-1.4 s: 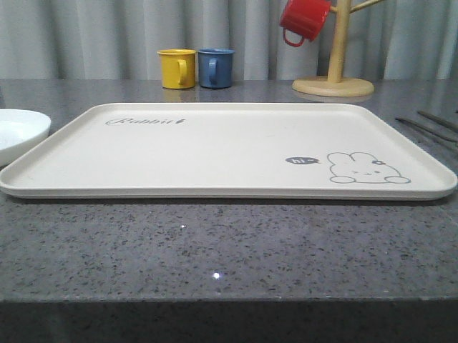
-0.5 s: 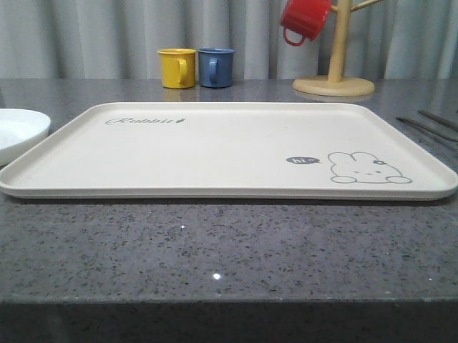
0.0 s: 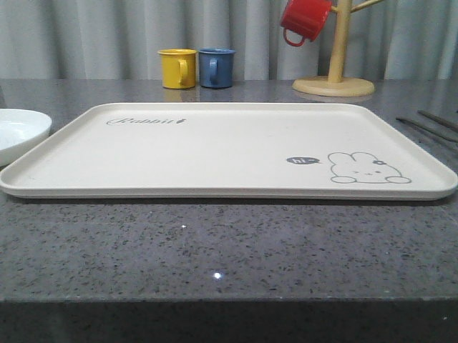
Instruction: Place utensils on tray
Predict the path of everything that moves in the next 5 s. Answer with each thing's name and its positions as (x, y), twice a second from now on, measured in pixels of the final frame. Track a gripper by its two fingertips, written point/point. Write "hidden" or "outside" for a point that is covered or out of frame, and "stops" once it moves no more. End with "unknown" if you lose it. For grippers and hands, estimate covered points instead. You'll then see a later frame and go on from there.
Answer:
white plate: (20, 136) (20, 136) (20, 136) (20, 136) (21, 135) (23, 120) (43, 71) (96, 66) (139, 135) (142, 147) (142, 147)
robot's left gripper: outside outside outside outside outside outside outside (38, 40)/(39, 40) (76, 110)/(79, 109) (59, 30)/(82, 23) outside

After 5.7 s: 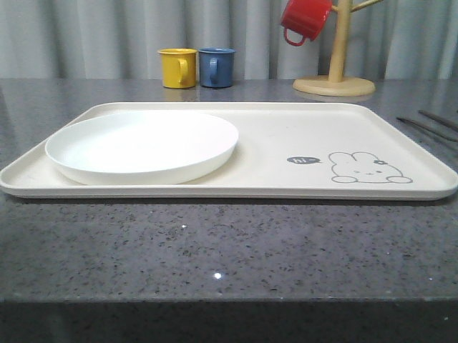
metal fork: (428, 130) (428, 130) (428, 130) (428, 130) (415, 129) (379, 126) (336, 129) (284, 153) stops
robot's right gripper: outside outside outside (443, 131)/outside (455, 140)/outside (453, 118)/outside (327, 118)/(333, 119) (283, 143)/(289, 145) (270, 132)/(295, 138) (393, 66)/(423, 64) outside

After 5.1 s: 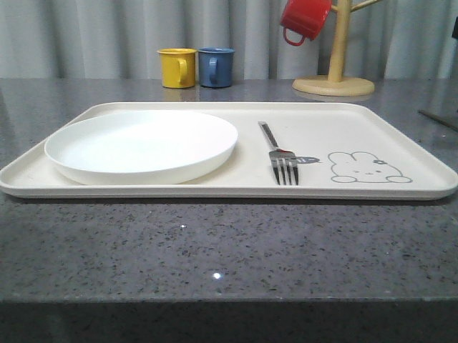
metal chopsticks: (440, 121) (440, 121) (439, 121) (394, 128) (349, 136) (314, 143) (314, 149) stops
robot's right gripper: outside outside outside outside (340, 113)/(354, 116) (318, 140)/(333, 143) (347, 116)/(378, 118) outside outside outside outside

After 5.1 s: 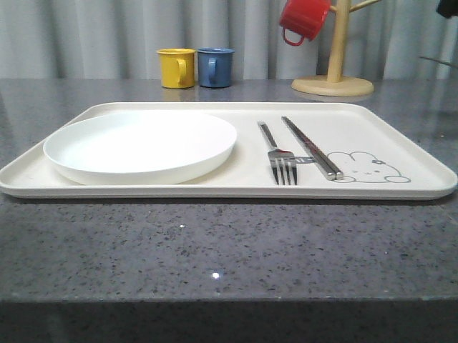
metal spoon: (442, 63) (394, 117) (370, 143) (368, 146) stops
robot's right gripper: outside (383, 113)/(389, 114) (361, 135)/(370, 137) (394, 68)/(422, 72) outside outside outside outside outside outside outside

